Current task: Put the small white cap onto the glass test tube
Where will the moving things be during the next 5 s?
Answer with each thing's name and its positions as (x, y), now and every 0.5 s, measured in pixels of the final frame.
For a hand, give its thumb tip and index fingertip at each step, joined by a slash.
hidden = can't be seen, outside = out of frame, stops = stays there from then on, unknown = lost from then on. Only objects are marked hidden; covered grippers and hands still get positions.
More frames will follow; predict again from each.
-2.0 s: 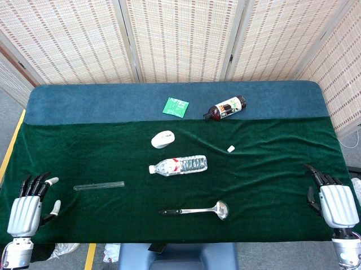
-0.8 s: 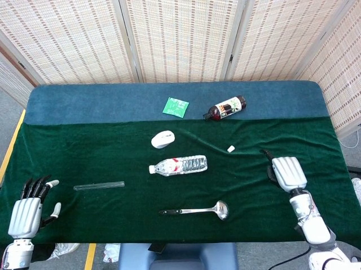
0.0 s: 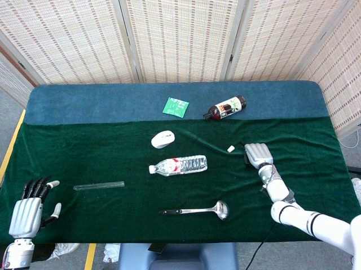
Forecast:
right robot hand: (246, 154)/(240, 143) (239, 155)/(232, 146) (232, 160)/(226, 149) (234, 162)/(228, 151) (236, 161)/(229, 149) (239, 158)/(233, 141) (241, 164)/(235, 141) (237, 162)/(234, 143) (232, 158)/(230, 145) (231, 157)/(228, 147) (230, 157)/(227, 147)

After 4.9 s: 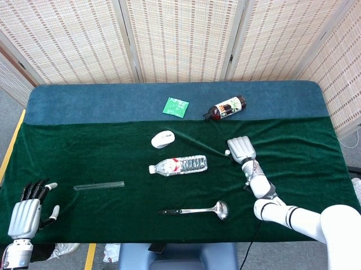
small white cap: (227, 152) (227, 153) (227, 152) (236, 150) (256, 150) (268, 154) (268, 156) (268, 156) (269, 157) (261, 158) (227, 163)
glass test tube: (99, 186) (99, 186) (99, 186) (99, 186) (99, 186) (99, 186) (99, 186) (97, 183) (96, 182) (99, 180) (110, 177)
left robot hand: (58, 206)/(56, 184) (56, 207)/(55, 185) (57, 205)/(55, 183) (67, 195)/(68, 175) (90, 185)/(94, 169) (106, 189)/(110, 174) (104, 190)/(106, 178) (101, 187)/(102, 178) (100, 187)/(102, 178) (104, 184)/(105, 176) (117, 182)/(118, 173)
right robot hand: (230, 157)/(227, 147) (229, 157)/(226, 147) (228, 156)/(225, 147) (237, 155)/(235, 145) (259, 155)/(257, 145) (270, 158)/(270, 148) (270, 160)/(269, 149) (271, 161)/(270, 150) (271, 162)/(270, 151) (264, 162)/(262, 152) (231, 167)/(227, 156)

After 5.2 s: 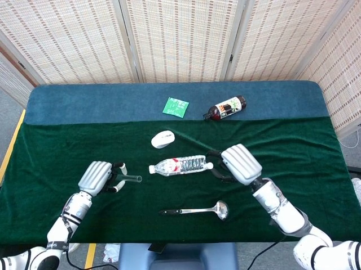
small white cap: (208, 166) (181, 176) (169, 178) (165, 179) (165, 180) (161, 180) (158, 180) (158, 180) (150, 180) (140, 178) (135, 178)
glass test tube: (117, 177) (131, 180) (138, 181) (142, 183) (142, 184) (140, 185) (138, 186) (137, 184) (129, 178) (118, 172) (113, 171)
left robot hand: (124, 182)/(125, 173) (138, 184)/(139, 176) (143, 184)/(146, 177) (148, 187)/(150, 179) (147, 187)/(149, 178) (147, 187)/(150, 179) (148, 188)/(150, 179) (146, 186)/(148, 178) (138, 183)/(140, 175) (124, 178)/(126, 170) (117, 178)/(120, 168)
right robot hand: (213, 170)/(208, 159) (186, 179)/(179, 170) (173, 181)/(166, 172) (169, 182)/(162, 173) (169, 182)/(162, 173) (166, 183)/(158, 173) (164, 183)/(156, 174) (165, 181)/(153, 167) (175, 174)/(159, 150) (200, 162)/(186, 137) (222, 159)/(211, 133)

